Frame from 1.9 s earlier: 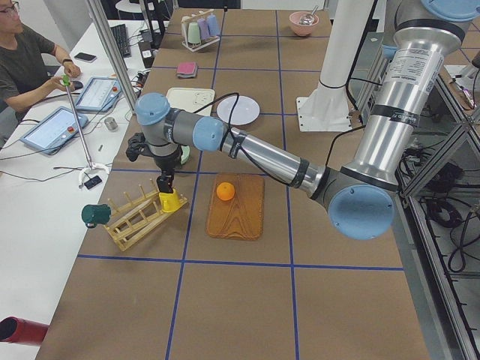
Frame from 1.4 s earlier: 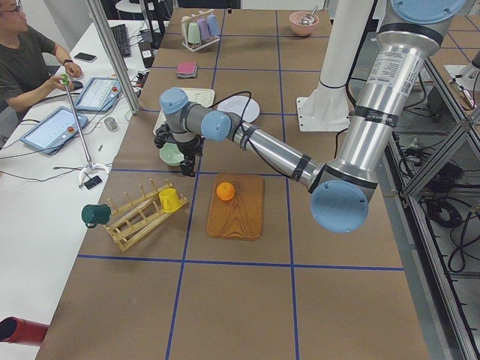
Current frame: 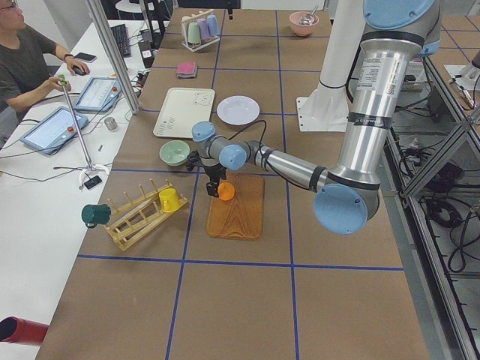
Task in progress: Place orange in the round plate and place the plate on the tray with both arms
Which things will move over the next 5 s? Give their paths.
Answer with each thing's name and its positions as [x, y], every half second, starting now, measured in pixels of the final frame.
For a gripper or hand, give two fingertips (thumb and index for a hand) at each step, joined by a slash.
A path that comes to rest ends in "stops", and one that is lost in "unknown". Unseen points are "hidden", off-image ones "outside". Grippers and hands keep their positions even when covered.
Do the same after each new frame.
orange: [226, 191] [226, 189] [226, 188] [226, 181] [220, 142] [226, 118] [232, 113] [240, 113] stops
robot's left gripper: [218, 196]/[225, 180] [226, 197]/[233, 182] [227, 199]/[233, 185] [226, 191]/[232, 179] [219, 149]/[225, 139] [225, 124]/[230, 114] [233, 118]/[238, 108] [243, 117]/[247, 108] [238, 113]/[243, 101] [222, 120]/[228, 107] [212, 130]/[220, 116]
robot's right gripper: [231, 18]/[230, 11] [231, 18]/[230, 11] [231, 18]/[230, 11] [231, 18]/[230, 12] [231, 18]/[230, 12] [230, 19]/[229, 13] [231, 21]/[229, 15] [231, 26]/[229, 22] [228, 33]/[226, 32] [226, 40]/[224, 41] [224, 45]/[222, 48]

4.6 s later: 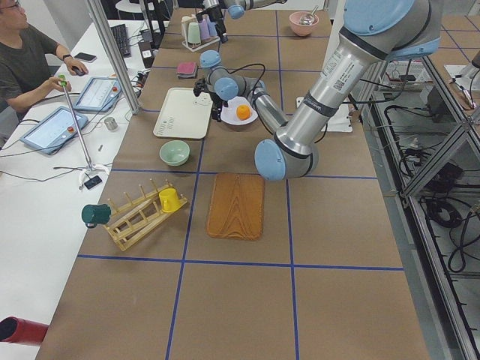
hand on the right: [73, 74]/[83, 74] [73, 74]/[83, 74] [73, 74]/[83, 74] [73, 74]/[83, 74] [73, 74]/[83, 74] [73, 74]/[83, 74] [73, 74]/[83, 74] [73, 74]/[83, 74] [73, 74]/[83, 74] [73, 74]/[83, 74] [66, 71]/[73, 73]
robot's left gripper: [219, 122]/[226, 109] [212, 132]/[219, 118] [211, 139]/[220, 124] [214, 141]/[223, 126] [216, 140]/[224, 125] [218, 143]/[227, 128] stops
robot's right gripper: [226, 41]/[224, 43] [224, 46]/[222, 50] [220, 56]/[219, 60] [221, 62]/[220, 65] [236, 69]/[232, 72] [240, 73]/[236, 75] [233, 66]/[233, 69] [230, 77]/[229, 77] [228, 72]/[227, 74] [228, 63]/[228, 66] [233, 57]/[234, 61]

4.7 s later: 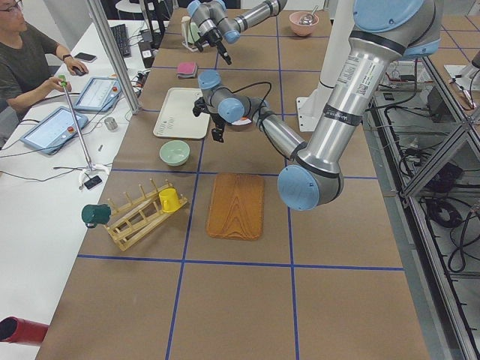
hand on the left: [61, 78]/[65, 83] [51, 70]/[56, 75] [42, 62]/[47, 66] [37, 57]/[41, 61] outside outside outside outside outside outside outside
hand on the right: [73, 74]/[83, 74] [59, 69]/[64, 72] [44, 65]/[46, 71] [36, 62]/[35, 70] outside outside outside outside outside outside outside
robot's left gripper: [222, 142]/[229, 127] [216, 151]/[224, 135] [192, 173]/[203, 157] [185, 184]/[197, 167] [186, 187]/[198, 170] [187, 183]/[199, 165] [187, 181]/[200, 163] [188, 179]/[200, 162] [189, 177]/[201, 160] [190, 174]/[203, 157] [191, 173]/[203, 156]
robot's right gripper: [230, 60]/[231, 63] [234, 58]/[235, 61] [240, 61]/[241, 63] [250, 59]/[249, 61] [249, 58]/[248, 61] [242, 58]/[242, 60] [235, 60]/[235, 61] [232, 48]/[233, 51] [231, 48]/[232, 51] [228, 44]/[229, 47] [220, 33]/[223, 36]

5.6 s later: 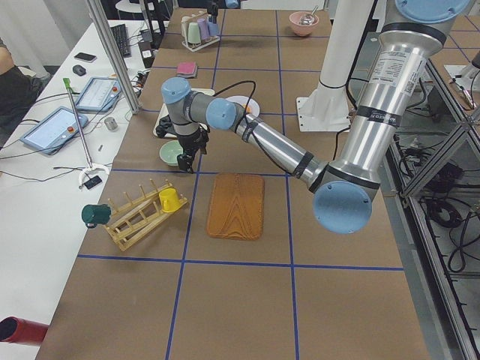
robot's left gripper: [191, 172]/[204, 155] [197, 164]/[210, 146] [199, 161]/[211, 144] [198, 161]/[210, 143] [198, 159]/[210, 142] stops
robot's right gripper: [211, 21]/[214, 22] [217, 14]/[219, 14] [227, 11]/[227, 9] [228, 6]/[227, 3] outside outside outside outside outside outside [217, 11]/[220, 7]

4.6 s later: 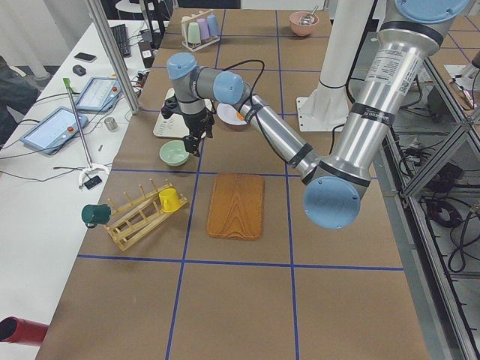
robot's right gripper: outside [215, 15]/[218, 11] [213, 43]/[216, 41] [220, 68]/[225, 69] [237, 89]/[241, 91] [243, 90]/[247, 92] [244, 90]/[248, 92] [243, 95]/[247, 96] [242, 98]/[246, 98] [243, 99]/[244, 99] [242, 95]/[243, 95]

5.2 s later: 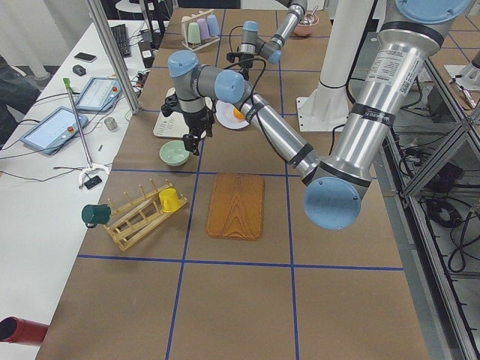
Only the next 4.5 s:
orange: [240, 112] [231, 108] hidden hidden hidden [170, 99] [181, 108] [188, 113] stops
white round plate: [236, 112] [231, 106] [217, 96] [196, 84] [182, 84] [176, 95] [182, 105] [186, 111] stops
robot's left gripper: [197, 155]/[209, 138] [197, 154]/[209, 137] [197, 154]/[209, 137] [198, 152]/[211, 136] [199, 152]/[211, 135] [198, 152]/[211, 136] [198, 153]/[211, 136] [197, 158]/[208, 141] [183, 193]/[194, 173] [168, 234]/[180, 212]
robot's right gripper: [241, 91]/[242, 92] [238, 84]/[238, 84] [228, 73]/[228, 73] [205, 58]/[205, 58] [186, 62]/[187, 62] [190, 84]/[190, 85] [196, 87]/[202, 91] [203, 63]/[212, 65] [217, 39]/[219, 35] [230, 17]/[226, 9]

